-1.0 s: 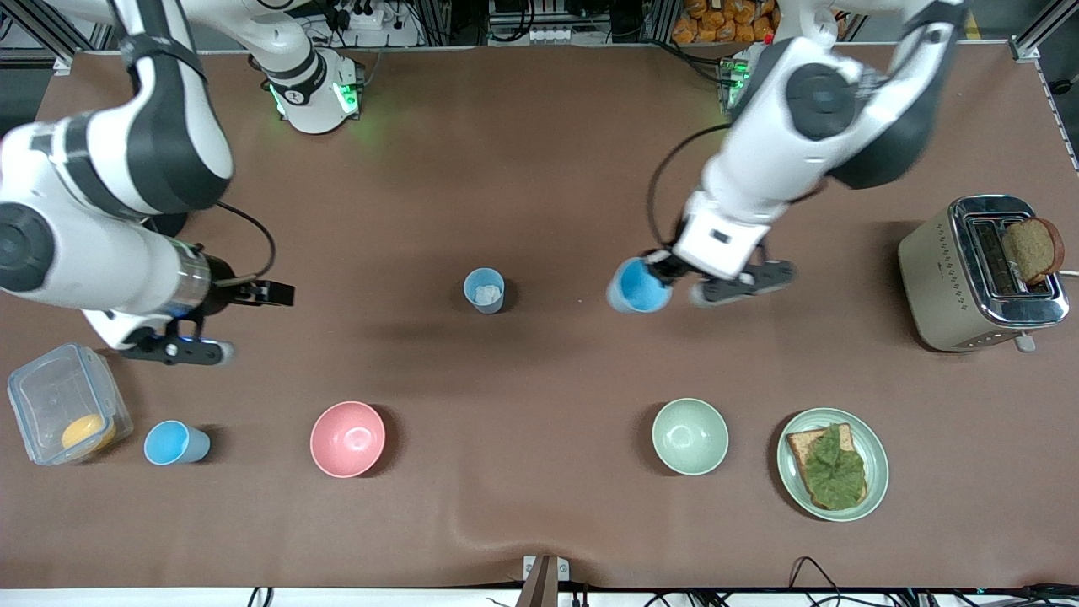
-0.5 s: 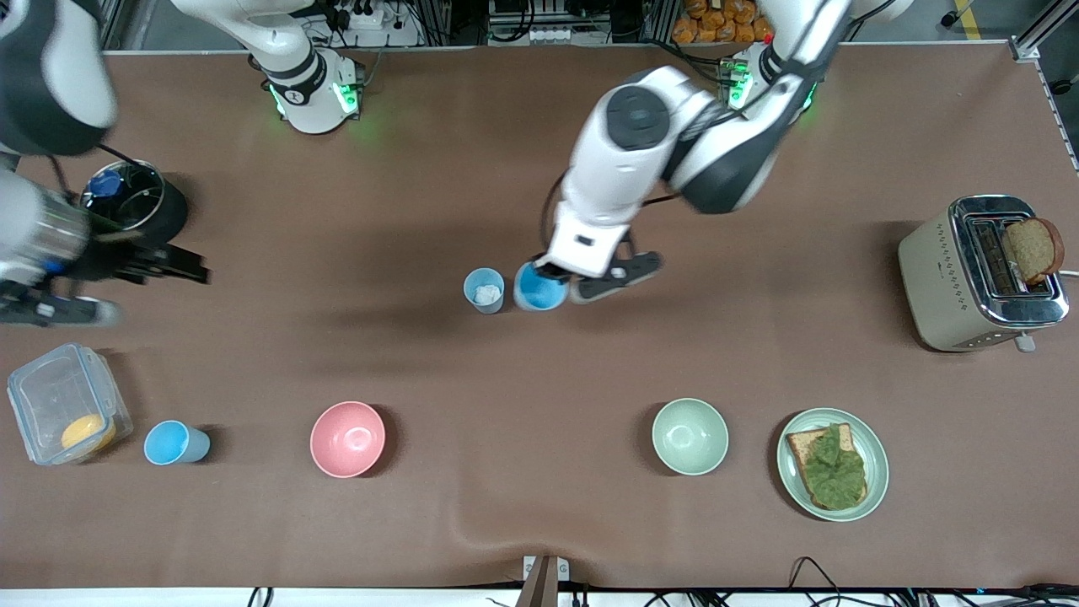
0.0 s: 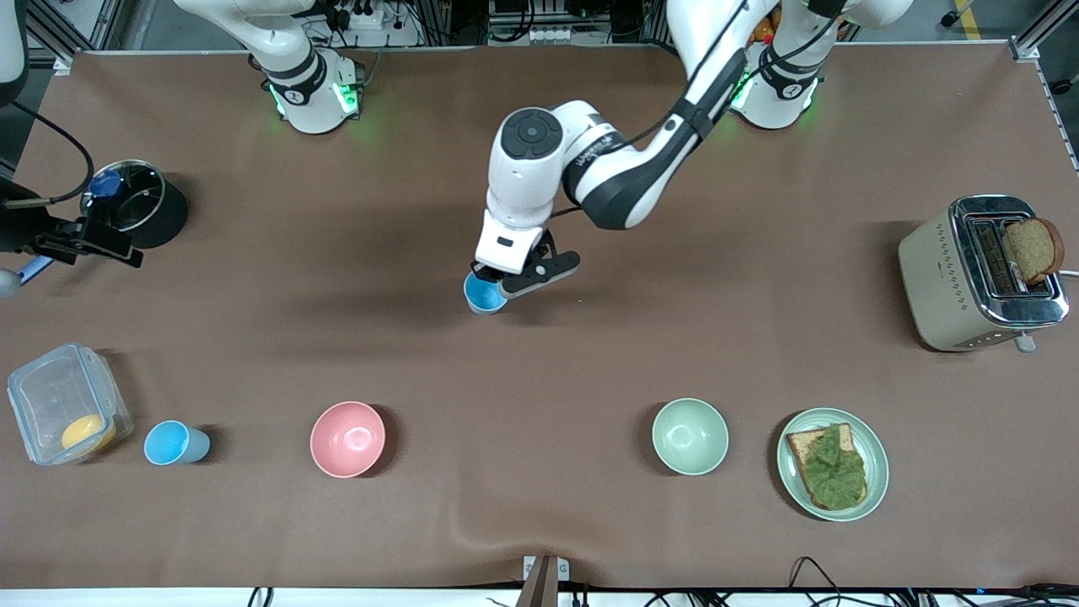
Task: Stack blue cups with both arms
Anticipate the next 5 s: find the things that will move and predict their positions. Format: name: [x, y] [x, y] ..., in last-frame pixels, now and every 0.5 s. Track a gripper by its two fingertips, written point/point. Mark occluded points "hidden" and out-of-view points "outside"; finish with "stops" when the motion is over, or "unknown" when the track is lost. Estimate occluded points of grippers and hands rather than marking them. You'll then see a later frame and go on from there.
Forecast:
robot's left gripper: [503, 282]/[504, 282] [497, 275]/[498, 275] [495, 269]/[496, 269] [496, 293]/[532, 279] [593, 330]/[642, 300] [670, 344]/[722, 312] [760, 334]/[820, 309] [845, 295]/[913, 285] [894, 260]/[962, 256] [902, 245]/[970, 240] [911, 229]/[979, 226]

